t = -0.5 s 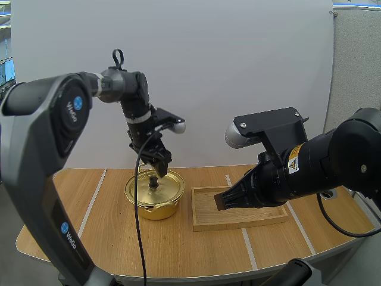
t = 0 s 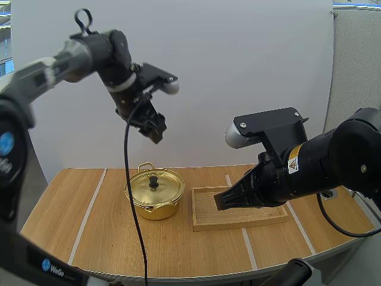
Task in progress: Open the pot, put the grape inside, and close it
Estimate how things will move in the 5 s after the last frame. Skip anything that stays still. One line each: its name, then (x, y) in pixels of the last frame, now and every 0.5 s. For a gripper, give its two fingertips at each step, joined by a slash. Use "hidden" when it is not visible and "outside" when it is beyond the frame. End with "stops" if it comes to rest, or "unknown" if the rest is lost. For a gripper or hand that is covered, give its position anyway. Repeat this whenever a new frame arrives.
robot's left gripper: (143, 122)/(162, 137) (125, 87)/(153, 105) (105, 81)/(141, 100) (116, 139)/(117, 139) (116, 170)/(117, 171) (112, 158)/(112, 158) (100, 137)/(100, 137) (106, 156)/(106, 156) (115, 190)/(115, 190) (120, 202)/(120, 202) (119, 205)/(119, 205)
robot's right gripper: (245, 190)/(245, 190) (245, 190)/(245, 190) (245, 190)/(245, 190) (261, 186)/(261, 186) (264, 171)/(264, 171) (281, 131)/(281, 131) (287, 122)/(287, 122) (272, 149)/(272, 149) (264, 181)/(264, 181) (260, 208)/(260, 208) (260, 212)/(260, 212)

